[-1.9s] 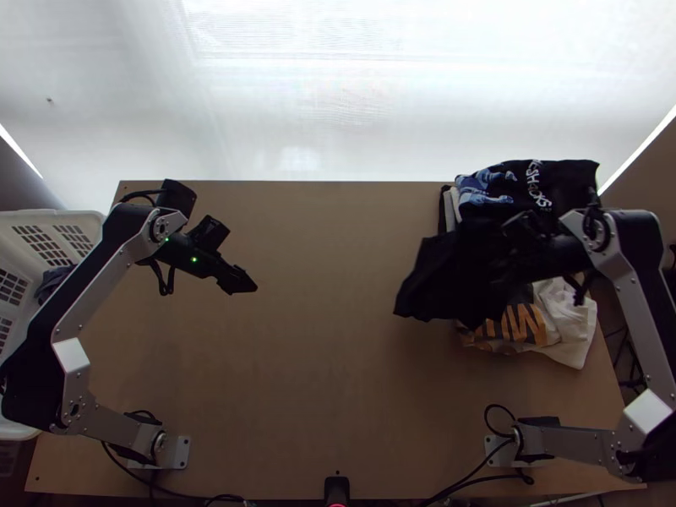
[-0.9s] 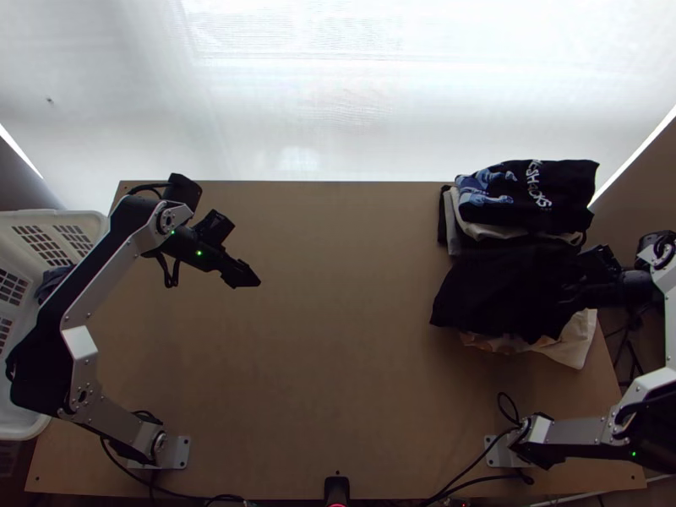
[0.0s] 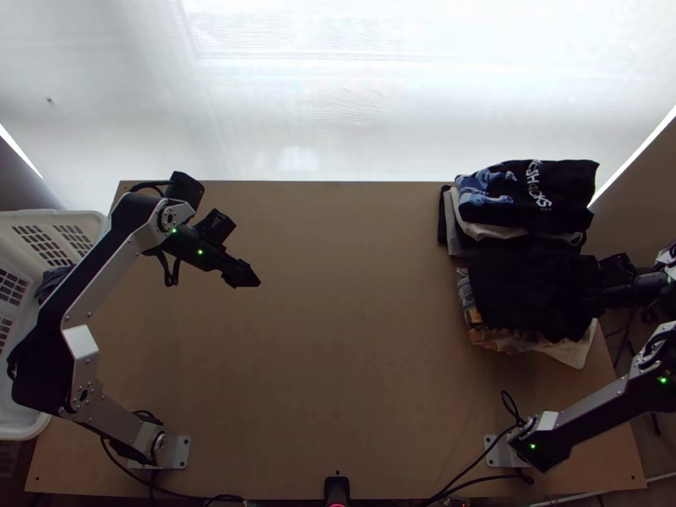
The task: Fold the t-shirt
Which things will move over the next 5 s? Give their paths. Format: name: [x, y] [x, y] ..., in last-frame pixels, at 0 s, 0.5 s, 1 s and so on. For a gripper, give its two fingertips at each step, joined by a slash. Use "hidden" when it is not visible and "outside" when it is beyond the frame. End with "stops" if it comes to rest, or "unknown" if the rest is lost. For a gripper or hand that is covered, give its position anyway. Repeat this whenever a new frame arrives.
robot's left gripper: [239, 274]/[260, 287] [240, 272]/[262, 285] [240, 273]/[262, 286] [230, 274]/[252, 287] [227, 265]/[249, 278] [222, 263]/[244, 276] [216, 265]/[238, 278] [212, 267]/[234, 279] [205, 265]/[228, 277] [205, 260]/[227, 272] [206, 259]/[228, 271]
robot's right gripper: [561, 304]/[569, 300] [568, 302]/[598, 293] [525, 249]/[557, 238] [511, 239]/[533, 254] [564, 273]/[599, 290] [580, 271]/[624, 281] [563, 333]/[580, 335] [551, 331]/[563, 332] [562, 323]/[562, 323] [598, 328]/[598, 328] [608, 343]/[608, 343]

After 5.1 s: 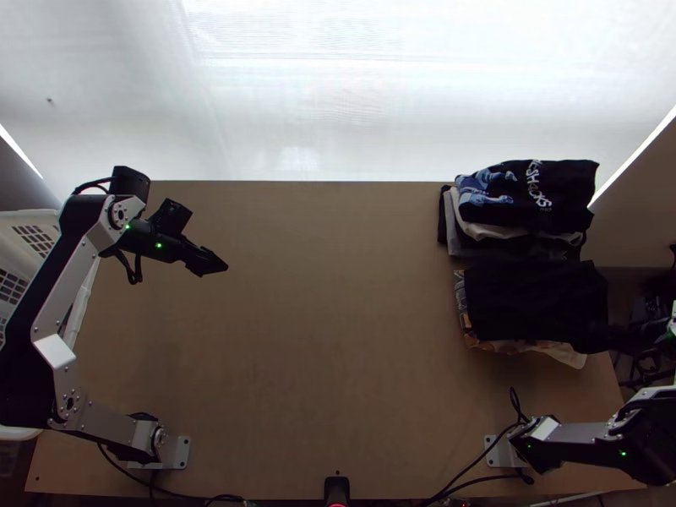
robot's left gripper: [206, 258]/[228, 270] [203, 258]/[225, 270] [202, 261]/[224, 273] [196, 260]/[218, 272] [195, 256]/[216, 268] [198, 257]/[220, 268] [201, 256]/[223, 267] [206, 258]/[228, 269] [204, 259]/[227, 270] [163, 235]/[196, 252] [111, 269]/[156, 281]
robot's right gripper: [606, 345]/[606, 345] [603, 294]/[647, 304] [570, 260]/[589, 261] [574, 259]/[585, 261] [589, 261]/[612, 266] [534, 261]/[571, 262] [530, 281]/[567, 289] [465, 289]/[502, 284] [451, 306]/[486, 297] [504, 245]/[553, 236] [541, 270]/[593, 267]

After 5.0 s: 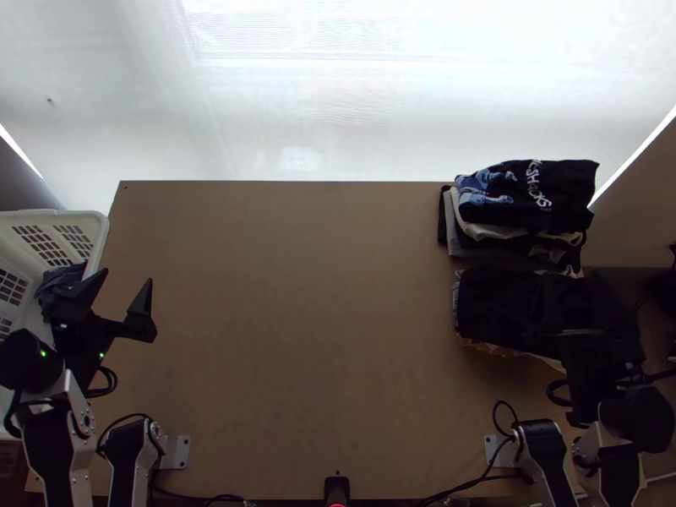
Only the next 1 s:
robot's left gripper: [111, 269]/[156, 281] [98, 288]/[146, 291] [116, 309]/[155, 305]
robot's right gripper: [541, 270]/[593, 267] [517, 290]/[566, 288] [488, 309]/[531, 306]

